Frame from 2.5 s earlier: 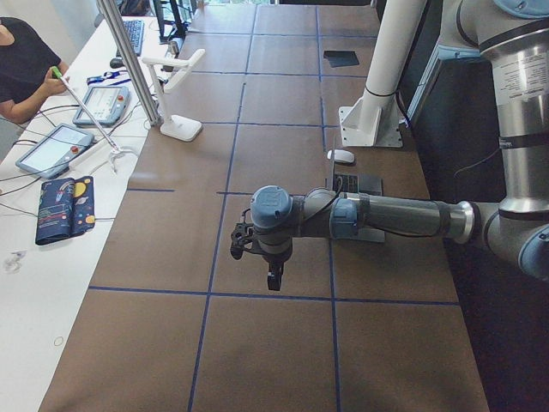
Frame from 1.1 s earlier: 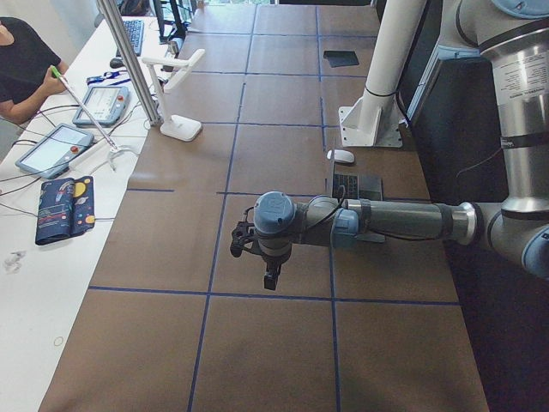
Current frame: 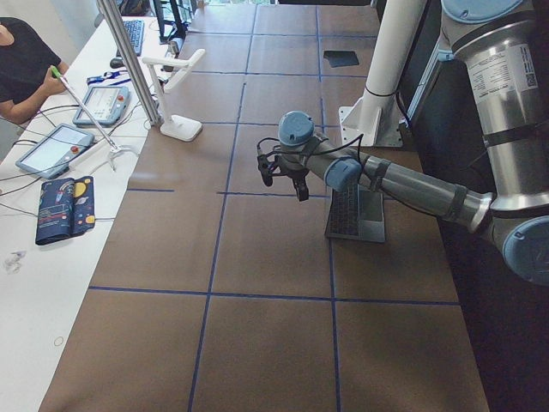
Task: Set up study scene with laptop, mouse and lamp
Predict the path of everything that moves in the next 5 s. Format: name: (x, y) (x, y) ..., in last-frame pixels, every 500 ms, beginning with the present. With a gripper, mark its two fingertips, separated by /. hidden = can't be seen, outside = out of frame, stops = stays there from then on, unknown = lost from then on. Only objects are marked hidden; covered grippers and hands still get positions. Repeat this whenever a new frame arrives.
grey laptop: (351, 203) (351, 203) (351, 203) (351, 203) (351, 203) (351, 203) (346, 202) (332, 199) (315, 191) (289, 165) (262, 139)
robot's left gripper: (300, 197)/(293, 172) (322, 170)/(305, 150) (345, 149)/(322, 137) (349, 165)/(325, 157) (344, 169)/(319, 162) (341, 172)/(320, 167) (335, 174)/(326, 172) (327, 168)/(325, 167) (299, 156)/(298, 156) (267, 127)/(266, 127) (244, 96)/(243, 96)

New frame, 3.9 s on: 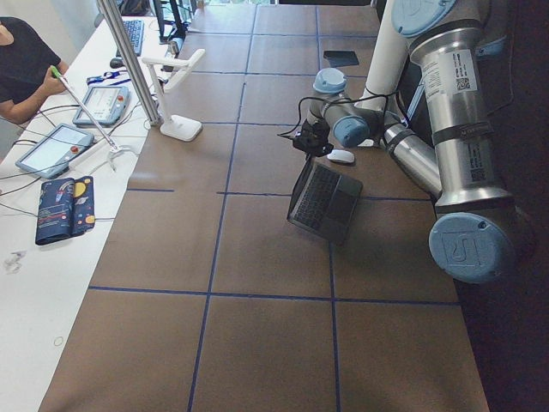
grey laptop: (322, 197) (295, 171) (268, 145) (245, 123) (239, 123) (235, 124) stops
robot's left gripper: (308, 160)/(306, 159) (273, 136)/(272, 135) (249, 102)/(248, 102) (232, 86)/(231, 86) (224, 92)/(223, 91) (221, 94)/(219, 93) (219, 95)/(216, 94) (228, 96)/(212, 89) (242, 95)/(226, 86) (266, 106)/(249, 93) (288, 119)/(276, 104)
robot's right gripper: (281, 4)/outside (281, 4)/outside (280, 4)/outside (280, 5)/outside (280, 5)/(275, 0) (281, 6)/(276, 1) (281, 6)/(276, 1) (278, 7)/(274, 2) (274, 21)/(274, 17) (287, 38)/(288, 34) (301, 43)/(304, 38)

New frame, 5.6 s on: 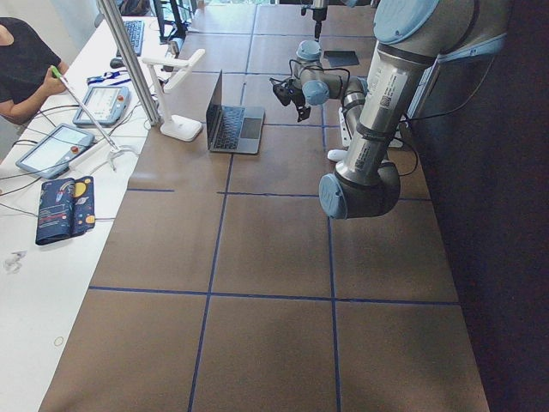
black mouse pad: (341, 58) (341, 58) (341, 58) (341, 59) (338, 61) (335, 63) (314, 71) (285, 81) (258, 88) (244, 91) (243, 92)
robot's left gripper: (299, 121)/(288, 106) (301, 122)/(290, 107) (301, 121)/(291, 106) (302, 122)/(291, 106) (302, 122)/(291, 106) (302, 121)/(291, 106) (301, 120)/(291, 105) (300, 121)/(289, 105) (300, 123)/(289, 107) (300, 124)/(289, 108) (305, 131)/(295, 115)
robot's right gripper: (316, 46)/(317, 41) (321, 52)/(321, 46) (325, 54)/(325, 48) (327, 55)/(327, 51) (327, 54)/(327, 53) (323, 56)/(323, 56) (306, 65)/(306, 65) (276, 73)/(276, 73) (243, 78)/(243, 78) (229, 80)/(229, 80) (227, 82)/(229, 82)

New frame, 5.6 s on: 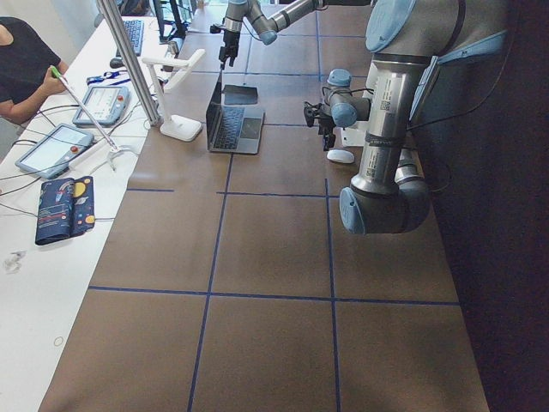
white computer mouse: (341, 156) (341, 156) (341, 156) (341, 156) (341, 156) (340, 156) (339, 154) (335, 148) (323, 132) (307, 115) (290, 98)
robot's left gripper: (325, 150)/(320, 135) (329, 155)/(332, 140) (332, 157)/(339, 143) (334, 161)/(339, 146) (339, 163)/(343, 148) (340, 164)/(344, 150) (340, 164)/(343, 153) (335, 157)/(338, 147) (324, 138)/(326, 127) (309, 123)/(313, 113) (292, 106)/(295, 96)
robot's right gripper: (223, 71)/(230, 68) (223, 66)/(231, 64) (222, 56)/(230, 54) (224, 52)/(231, 50) (224, 53)/(231, 51) (224, 52)/(231, 50) (226, 51)/(232, 49) (227, 48)/(233, 47) (228, 42)/(234, 41) (229, 39)/(236, 38) (232, 39)/(239, 38)

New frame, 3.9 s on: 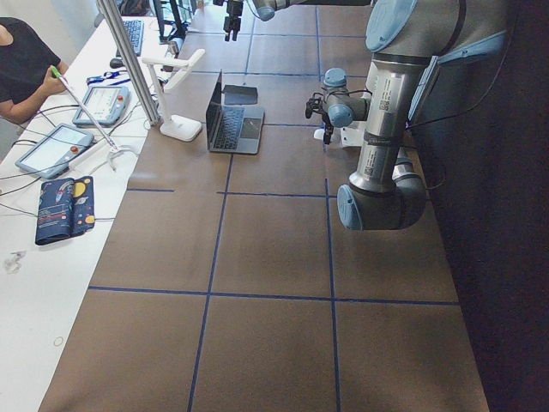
white computer mouse: (327, 136) (310, 119) (294, 102) (278, 88) (267, 86) (255, 84) (249, 86) (245, 89) (241, 92) stops
robot's left gripper: (327, 144)/(330, 133) (313, 126)/(316, 115) (296, 110)/(299, 100) (277, 94)/(280, 85) (263, 89)/(266, 80) (254, 91)/(257, 83) (244, 93)/(246, 85) (241, 96)/(243, 87) (241, 96)/(243, 87) (242, 93)/(245, 81) (246, 80)/(248, 65)

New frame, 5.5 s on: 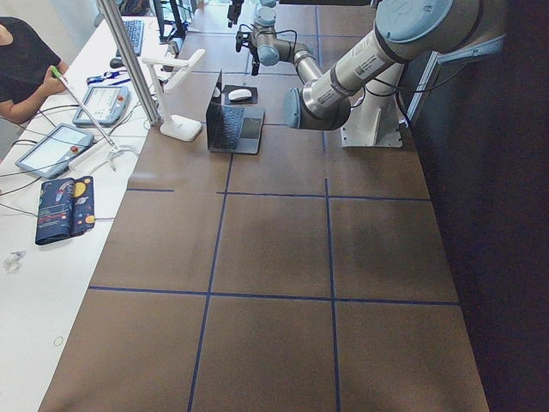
robot's left gripper: (253, 76)/(254, 60) (252, 86)/(254, 68) (244, 111)/(248, 91) (230, 150)/(238, 130) (215, 218)/(230, 198) (218, 267)/(234, 242) (240, 283)/(248, 252) (244, 286)/(251, 254) (260, 290)/(265, 259) (251, 276)/(258, 246) (249, 276)/(255, 245)
robot's right gripper: (231, 29)/(235, 26) (239, 24)/(241, 19) (244, 13)/(244, 7) (248, 6)/outside (248, 7)/(247, 0) (250, 5)/outside outside outside (274, 1)/outside (276, 1)/outside (281, 1)/outside

